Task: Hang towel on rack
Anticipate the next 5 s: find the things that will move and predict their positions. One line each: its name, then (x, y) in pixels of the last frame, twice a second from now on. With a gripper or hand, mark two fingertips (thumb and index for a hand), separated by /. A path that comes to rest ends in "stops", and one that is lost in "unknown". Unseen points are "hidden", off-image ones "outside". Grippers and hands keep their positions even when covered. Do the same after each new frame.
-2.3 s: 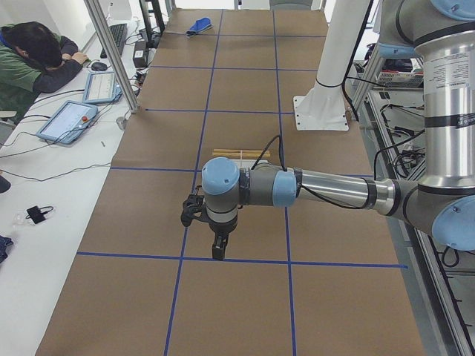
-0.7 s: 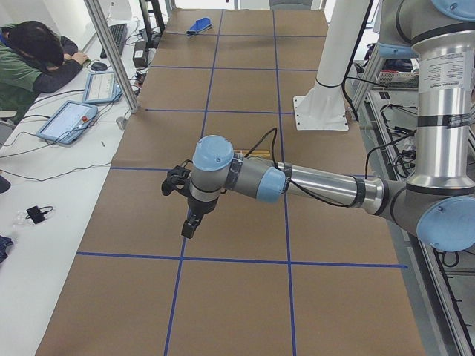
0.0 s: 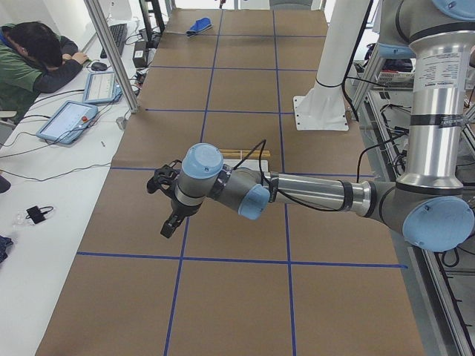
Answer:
robot's left gripper: (169, 233)/(186, 212) (171, 235)/(187, 213) (171, 235)/(188, 214) (171, 235)/(188, 214) (171, 236)/(188, 215) (173, 238)/(190, 216) (173, 238)/(190, 217) (174, 237)/(191, 215) (181, 216)/(189, 190) (183, 166)/(180, 142) (188, 121)/(177, 101)
robot's right gripper: (220, 9)/(215, 1) (200, 22)/(196, 13) (197, 36)/(193, 25) (198, 36)/(194, 25) (197, 32)/(194, 24) (194, 28)/(194, 28) (189, 23)/(189, 22) (188, 14)/(187, 14) (190, 7)/(190, 7) (195, 14)/(195, 14) (202, 28)/(202, 27)

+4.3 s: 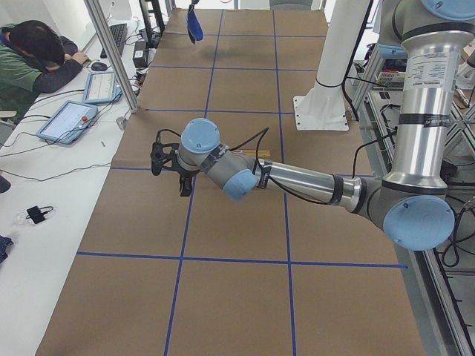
blue towel: (194, 25) hidden hidden hidden hidden hidden (217, 87) stops
robot's left gripper: (182, 191)/(183, 166) (184, 142)/(177, 119) (195, 106)/(184, 88) (206, 91)/(193, 74) (215, 89)/(203, 73) (222, 82)/(209, 68) (222, 77)/(208, 65) (222, 77)/(208, 65) (220, 76)/(207, 65) (215, 73)/(209, 68) (212, 71)/(212, 70)
robot's right gripper: (192, 8)/(192, 8) (198, 21)/(198, 21) (204, 33)/(204, 33) (208, 50)/(208, 50) (211, 60)/(211, 60) (215, 65)/(215, 64) (218, 67)/(218, 67) stops

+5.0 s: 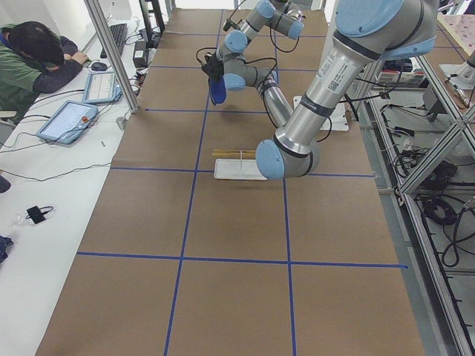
blue towel: (217, 88) (218, 93) (220, 97) (221, 103) (221, 117) (220, 128) (220, 138) (221, 144) (222, 146) (223, 151) (223, 156)
robot's left gripper: (212, 71)/(212, 70) (212, 70)/(211, 70) (213, 71)/(212, 71) (220, 82)/(220, 81) (222, 102)/(222, 102) (217, 119)/(217, 118) (218, 130)/(219, 129) (226, 124)/(226, 124) (228, 142)/(228, 141) (218, 167)/(218, 166) (214, 175)/(218, 168)
robot's right gripper: (220, 66)/(220, 66) (224, 60)/(224, 57) (221, 46)/(222, 40) (208, 39)/(208, 31) (199, 27)/(197, 18) (198, 18)/(195, 9) (199, 17)/(195, 9) (199, 17)/(195, 8) (202, 13)/(198, 6) (205, 14)/(201, 6) (206, 14)/(202, 7)

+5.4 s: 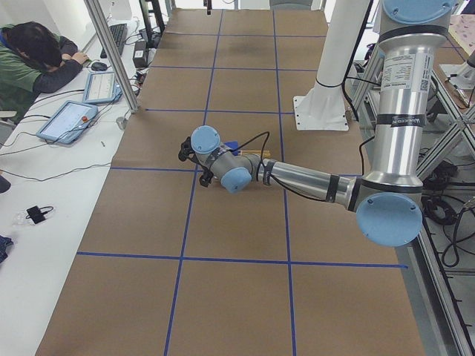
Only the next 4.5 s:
hand on the left: (70, 56)/(72, 59) (67, 58)/(69, 61) (63, 60)/(66, 62) stops
robot's left gripper: (208, 181)/(217, 162) (194, 202)/(204, 182) (188, 242)/(198, 218) (204, 271)/(210, 244) (214, 275)/(219, 247) (214, 270)/(219, 243) (214, 271)/(220, 243) (215, 271)/(221, 244) (221, 274)/(226, 246) (226, 273)/(230, 245)
robot's right gripper: (210, 14)/(207, 7) (221, 10)/(217, 2) (231, 9)/(228, 2) stops

